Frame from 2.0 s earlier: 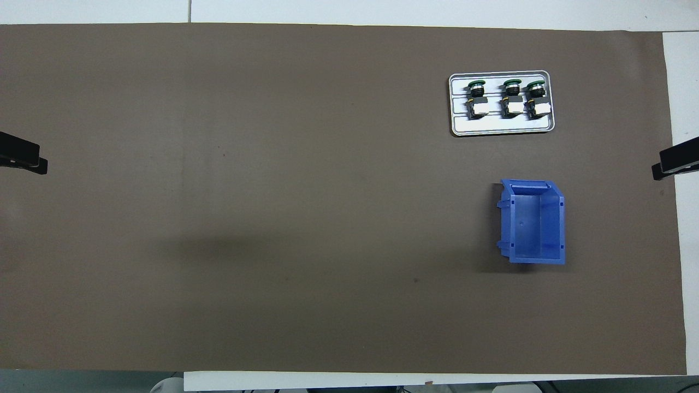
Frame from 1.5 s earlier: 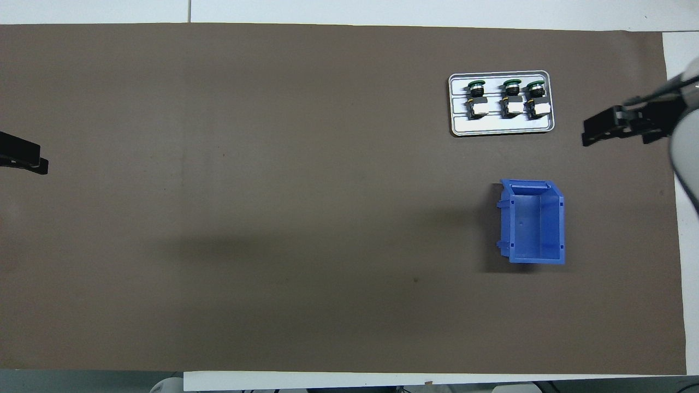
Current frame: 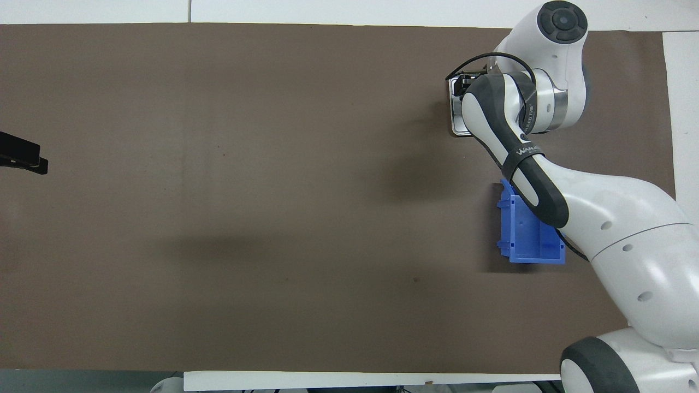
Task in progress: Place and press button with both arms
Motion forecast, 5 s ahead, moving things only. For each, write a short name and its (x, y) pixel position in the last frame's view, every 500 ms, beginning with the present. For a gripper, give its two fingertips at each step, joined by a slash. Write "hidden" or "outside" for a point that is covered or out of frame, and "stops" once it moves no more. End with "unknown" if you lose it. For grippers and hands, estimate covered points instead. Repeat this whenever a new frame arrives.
robot's left gripper: (38, 167)/outside (38, 167)/outside (38, 167)/outside (38, 167)/outside (38, 167)/outside (38, 168)/outside (38, 168)/outside (37, 169)/outside (37, 169)/outside (55, 165)/outside (140, 162)/(88, 191)
robot's right gripper: (494, 94)/(462, 95) (489, 103)/(463, 105) (486, 105)/(470, 107) (449, 111)/(431, 109) (379, 149)/(363, 141) (357, 167)/(352, 151) (332, 181)/(332, 165) (330, 188)/(329, 172) (331, 191)/(329, 152) (444, 147)/(431, 99) (572, 158)/(534, 115)

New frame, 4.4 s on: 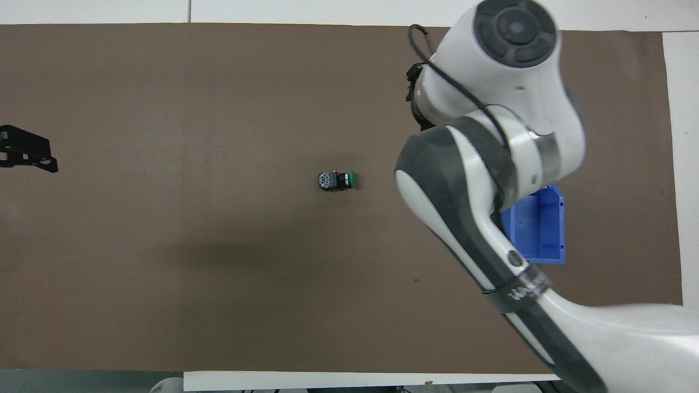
robot's left gripper: (48, 165)/outside (127, 164)/(72, 190) (210, 154)/(174, 191) (269, 153)/(250, 194) (315, 156)/(307, 196) (332, 156)/(330, 195) (332, 156)/(334, 193) (339, 155)/(341, 189) (341, 156)/(343, 188) (343, 166)/(343, 182) (345, 169)/(345, 182)
robot's right gripper: (424, 149)/(414, 101) (555, 155)/(521, 110) (680, 170)/(619, 147) outside/(656, 175) outside/(654, 185) outside/(649, 181) stops

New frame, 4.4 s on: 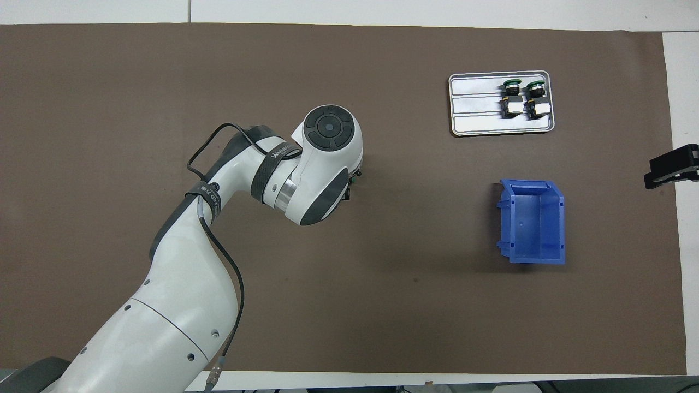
green push button: hidden hidden hidden (315, 158) (308, 159) (307, 162) (297, 168) (297, 173) (290, 183) (293, 191) (296, 195)
robot's left gripper: (342, 165)/(343, 183) (345, 169)/(345, 182) (336, 154)/(337, 168) (315, 149)/(314, 163) (310, 151)/(310, 166) (309, 152)/(308, 167) (298, 158)/(297, 172) (302, 167)/(302, 181) (290, 173)/(291, 188) (294, 182)/(295, 196) (299, 186)/(300, 201)

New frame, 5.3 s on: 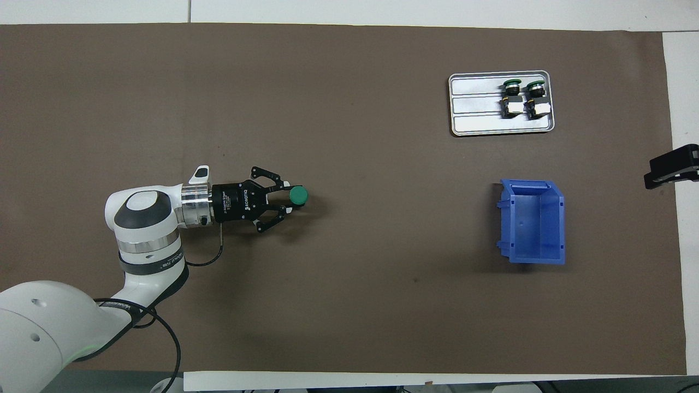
robot's left gripper: (299, 186)/(300, 200) (304, 188)/(306, 203) (303, 189)/(305, 204) (301, 187)/(303, 207) (298, 183)/(301, 207) (293, 176)/(298, 209) (287, 166)/(294, 207) (274, 164)/(274, 208) (248, 157)/(241, 202) (236, 153)/(218, 194) (242, 158)/(206, 187)

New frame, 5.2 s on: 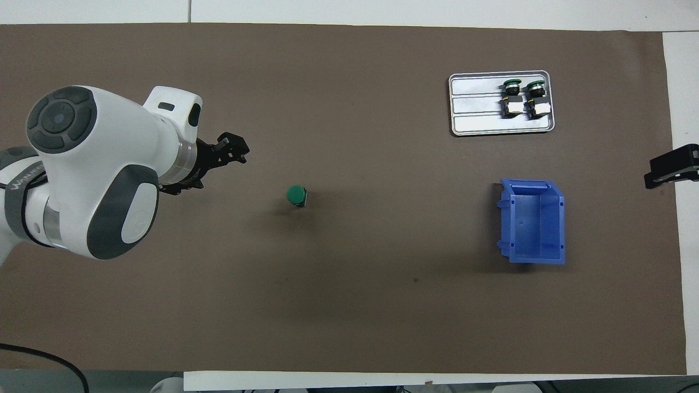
robot's left gripper: (239, 157)/(200, 181) (259, 163)/(225, 176) (282, 181)/(277, 183) (284, 185)/(284, 185) (290, 186)/(289, 186) (292, 189)/(291, 189) (295, 191)/(294, 191) (294, 194)/(293, 194) (293, 190)/(290, 191) (263, 162)/(229, 174) (177, 160)/(129, 170)
robot's right gripper: outside/(650, 181) outside/(650, 181) outside/(650, 181) outside/(650, 181) outside/(650, 181) outside/(650, 181) outside/(650, 181) outside/(649, 181) outside/(646, 181) (618, 170)/(560, 167) (456, 170)/(403, 157)

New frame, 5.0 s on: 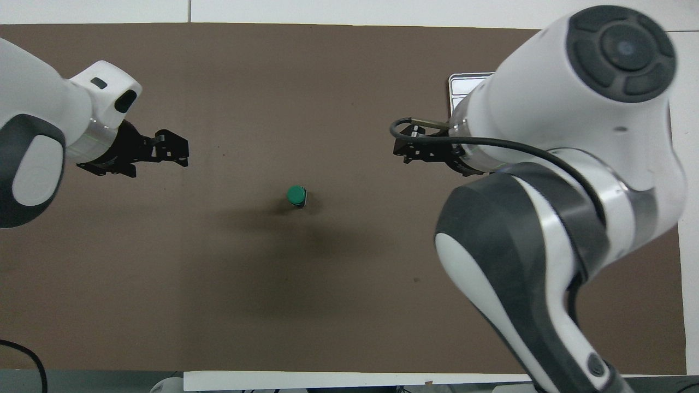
green push button: (297, 196) hidden hidden hidden hidden hidden hidden (535, 198) (540, 205) (536, 212) (538, 216)
robot's left gripper: (182, 160)/(134, 170) (98, 167)/(41, 173) (58, 165)/outside (66, 166)/(4, 170) (52, 165)/outside (49, 165)/outside (44, 167)/outside (50, 168)/outside (60, 169)/outside stops
robot's right gripper: (461, 169)/(408, 157) (327, 174)/(281, 162) (309, 184)/(268, 176) (310, 200)/(272, 193) (306, 198)/(284, 196) (332, 175)/(316, 174) (481, 181)/(463, 183) (544, 200)/(527, 202) (549, 208)/(534, 210) (539, 210)/(524, 212) (544, 208)/(520, 211)

